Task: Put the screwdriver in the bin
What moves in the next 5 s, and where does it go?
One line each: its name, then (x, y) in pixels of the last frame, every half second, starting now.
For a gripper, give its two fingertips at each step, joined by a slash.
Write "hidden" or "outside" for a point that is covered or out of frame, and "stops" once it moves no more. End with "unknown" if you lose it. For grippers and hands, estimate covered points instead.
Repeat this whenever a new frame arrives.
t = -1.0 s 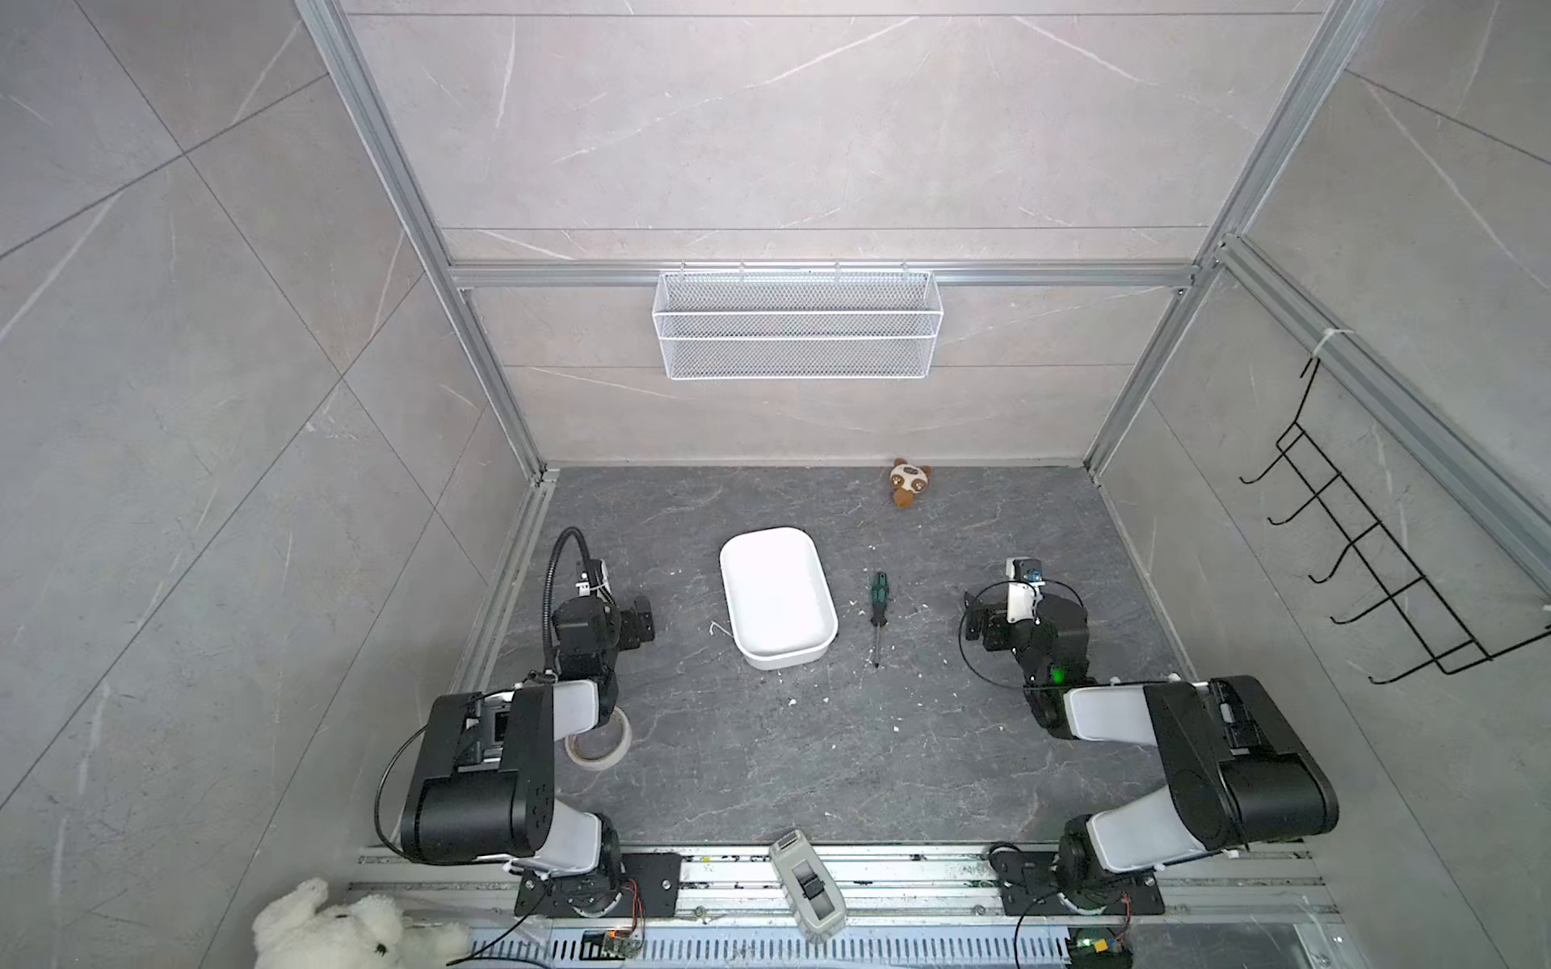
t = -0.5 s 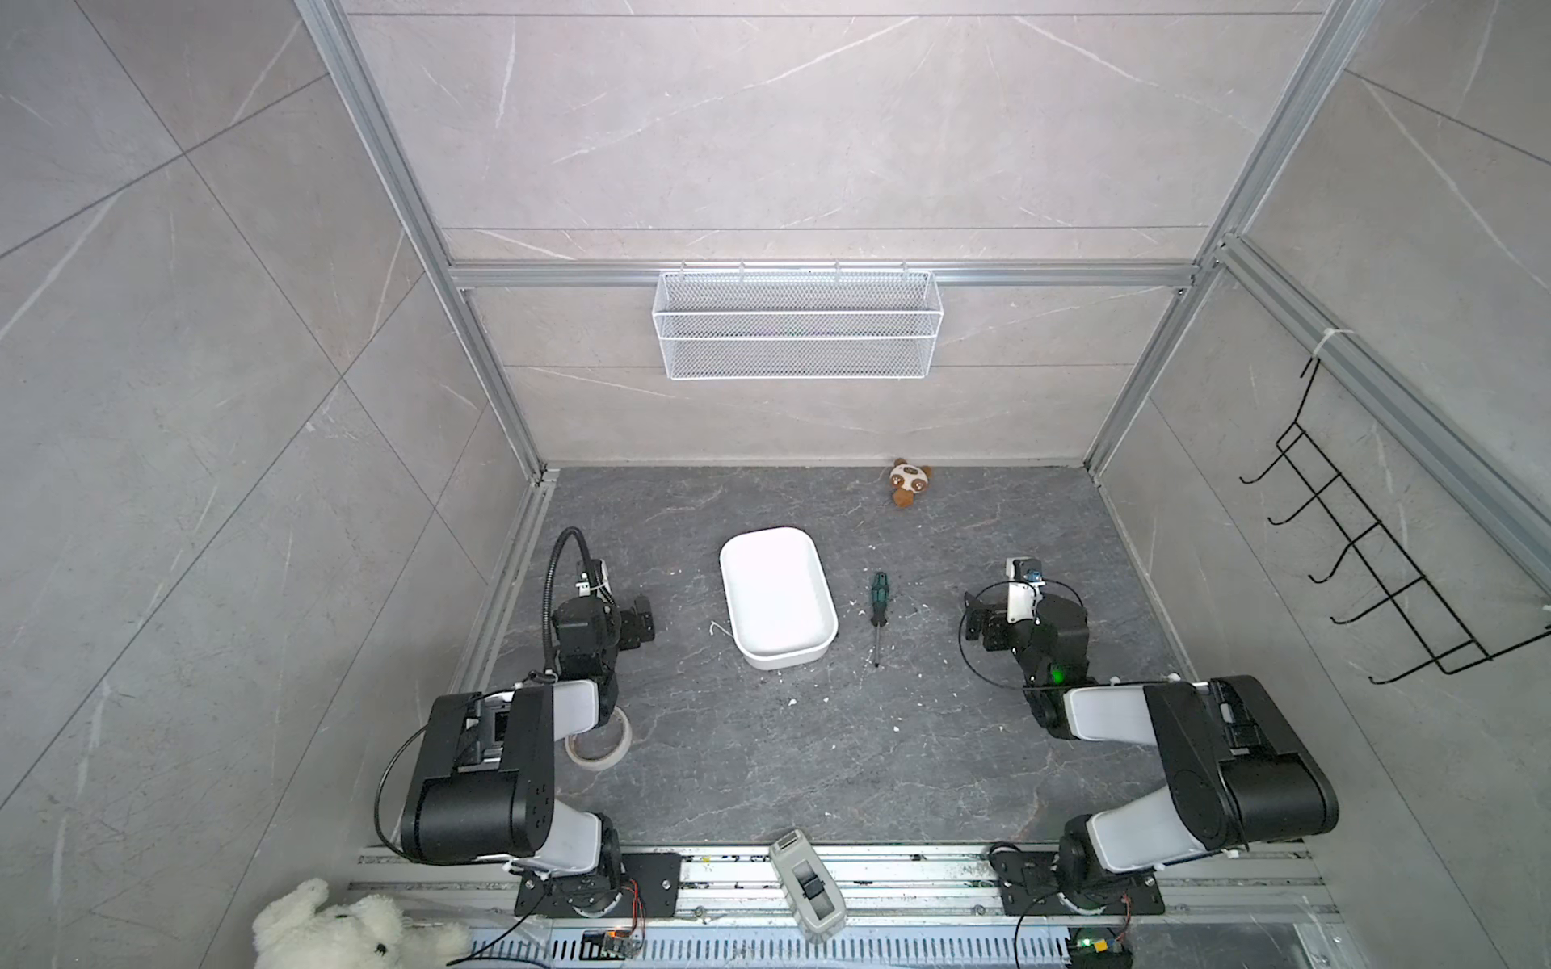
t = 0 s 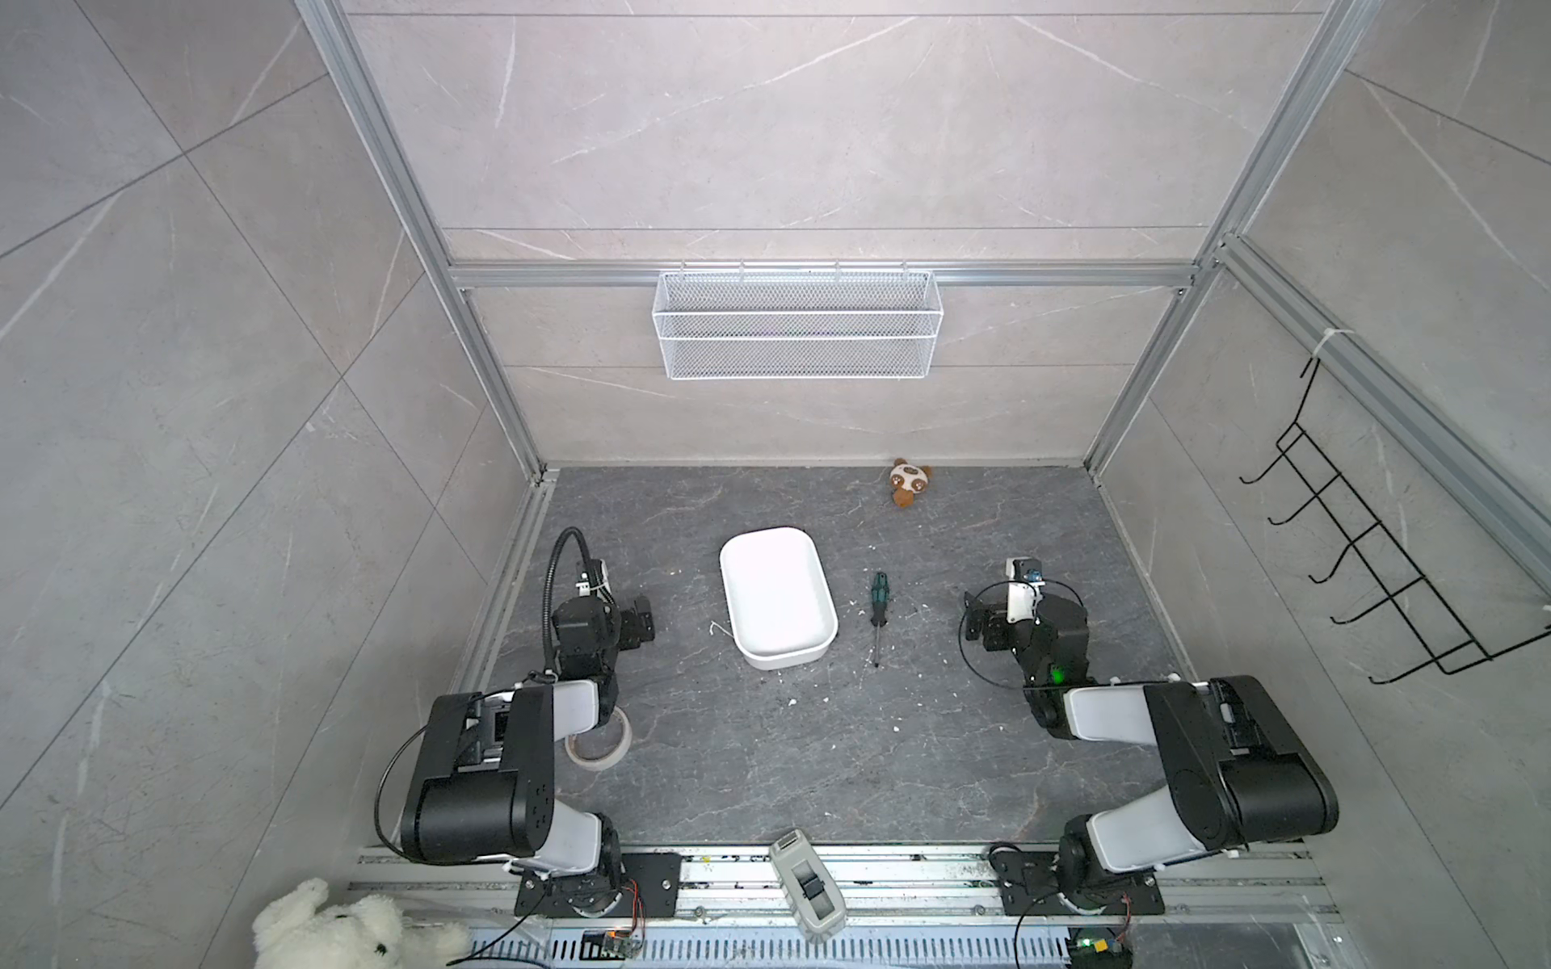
green-handled screwdriver: (877, 610) (877, 610) (877, 610) (877, 610) (877, 610) (877, 610) (881, 612) (900, 604) (896, 556) (776, 560) (754, 603)
left gripper: (650, 635)/(647, 608) (650, 635)/(647, 608) (652, 611)/(647, 584) (653, 604)/(645, 575) (654, 620)/(640, 591) stops
right gripper: (969, 632)/(969, 603) (969, 632)/(969, 603) (965, 625)/(967, 594) (944, 615)/(947, 583) (906, 601)/(914, 572) (875, 612)/(891, 608) (874, 611)/(889, 610) (892, 601)/(908, 601) (887, 555)/(904, 555) (766, 562)/(786, 560) (744, 598)/(761, 596)

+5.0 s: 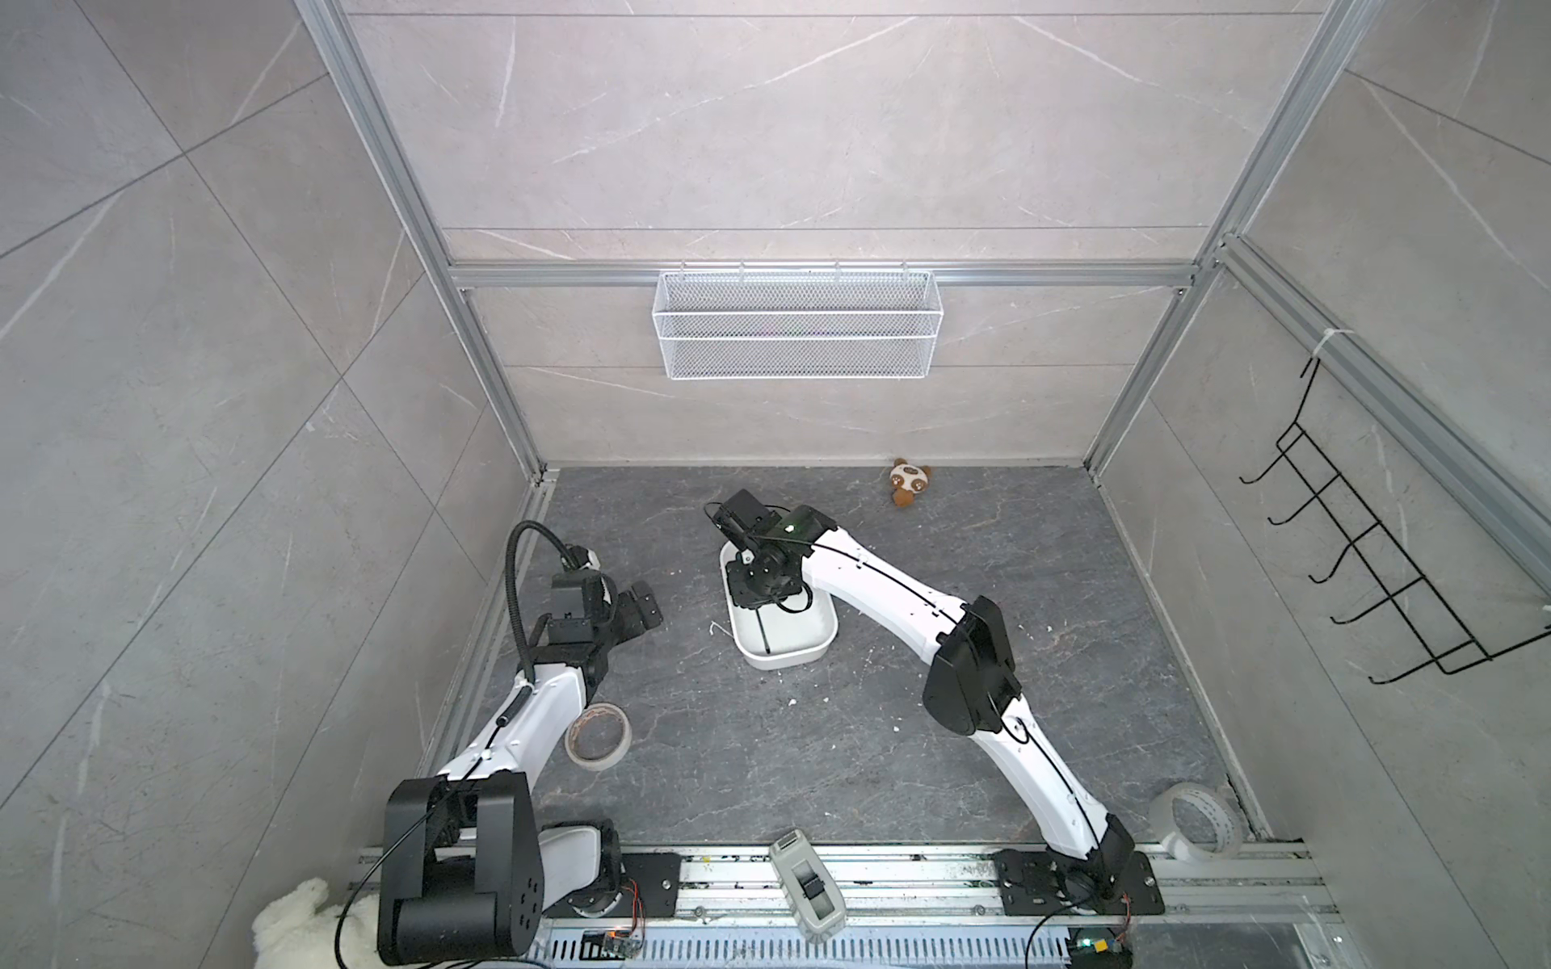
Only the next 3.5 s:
right gripper: (744, 598)/(761, 596) (740, 600)/(767, 596) (759, 601)/(788, 591) (788, 637)/(785, 609) (932, 628)/(929, 597) (963, 630)/(961, 600) (978, 634)/(980, 605) (975, 630)/(977, 603)

